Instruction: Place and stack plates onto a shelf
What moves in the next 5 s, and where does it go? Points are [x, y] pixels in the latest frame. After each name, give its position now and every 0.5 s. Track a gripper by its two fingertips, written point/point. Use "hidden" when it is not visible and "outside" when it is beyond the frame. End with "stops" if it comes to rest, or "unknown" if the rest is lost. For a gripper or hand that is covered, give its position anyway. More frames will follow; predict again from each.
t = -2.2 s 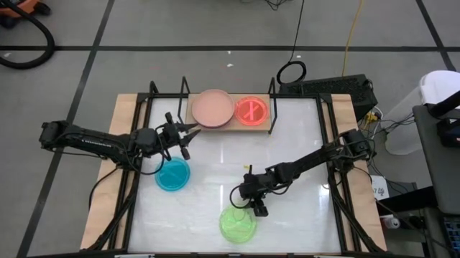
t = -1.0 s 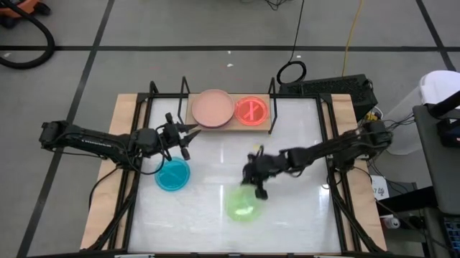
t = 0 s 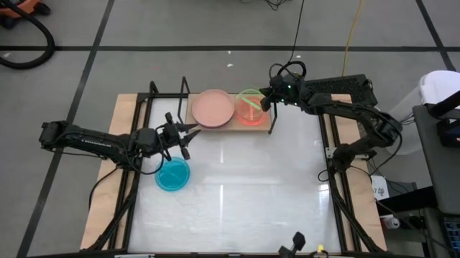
green translucent plate: [251, 104] [251, 104] [251, 104] [258, 107] [260, 108] [262, 94] [262, 95] [261, 100] [261, 105] [261, 109] [262, 112]
red translucent plate: [252, 110] [252, 110] [252, 110] [259, 105] [262, 102] [262, 102] [262, 103] [262, 105] [261, 107] [260, 109] [262, 111]
wooden shelf with black frame: [228, 111] [228, 111] [228, 111] [235, 111] stops
robot's right gripper: [260, 91]/[260, 91] [260, 92]/[260, 92] [260, 92]/[260, 92] [264, 95]/[264, 95] [261, 94]/[261, 94] [265, 79]/[265, 79] [265, 74]/[265, 74] [257, 78]/[257, 78] [258, 88]/[258, 88] [261, 93]/[261, 93] [261, 98]/[261, 98]

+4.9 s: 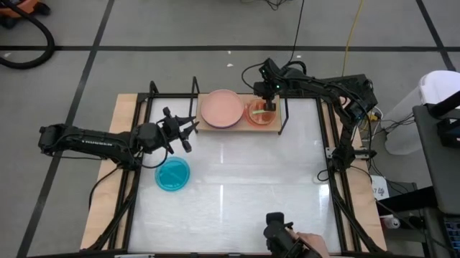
blue translucent plate: [172, 173] [172, 173] [172, 173] [172, 173] [172, 173] [172, 173] [172, 173] [172, 173] [172, 173] [171, 171] [184, 171]
robot's left gripper: [197, 117]/[199, 122] [197, 117]/[199, 122] [197, 117]/[199, 122] [201, 124]/[203, 129] [196, 145]/[197, 151] [182, 168]/[182, 173] [178, 185]/[179, 190] [174, 183]/[175, 188] [178, 190]/[180, 195] [174, 186]/[175, 190] [180, 188]/[180, 189]
robot's right gripper: [261, 96]/[261, 96] [261, 96]/[261, 93] [255, 87]/[255, 83] [269, 90]/[270, 85] [279, 126]/[279, 122] [276, 131]/[276, 127] [276, 130]/[276, 126] [276, 133]/[276, 129] [274, 130]/[274, 126] stops

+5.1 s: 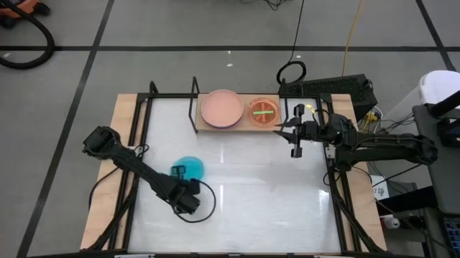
blue translucent plate: [187, 171] [222, 136] [253, 108] [264, 108] [266, 112] [266, 115] [264, 112] stops
robot's left gripper: [185, 187]/[185, 187] [216, 146]/[216, 146] [244, 118]/[244, 118] [253, 120]/[253, 120] [255, 122]/[255, 122] [254, 119]/[253, 122] [253, 115]/[251, 119] [252, 106]/[251, 115] [215, 101]/[217, 108] [177, 123]/[178, 126] [168, 131]/[168, 134]
robot's right gripper: [274, 129]/[274, 125] [277, 127]/[277, 122] [287, 129]/[287, 124] [289, 128]/[289, 124] [289, 128]/[289, 124] [289, 129]/[289, 124] [289, 129]/[289, 124] [288, 129]/[288, 125] [286, 131]/[286, 127] [286, 131]/[286, 127] [291, 135]/[291, 131]

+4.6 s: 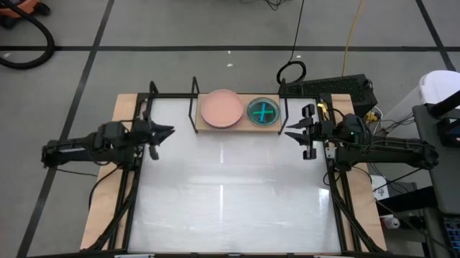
robot's left gripper: [175, 127]/[175, 130] [168, 133]/[169, 136] [169, 134]/[170, 137] [171, 140]/[172, 143] [180, 144]/[180, 147] stops
robot's right gripper: [286, 131]/[286, 127] [291, 138]/[291, 133] [295, 131]/[296, 128] [294, 135]/[295, 132] [288, 140]/[289, 137] stops

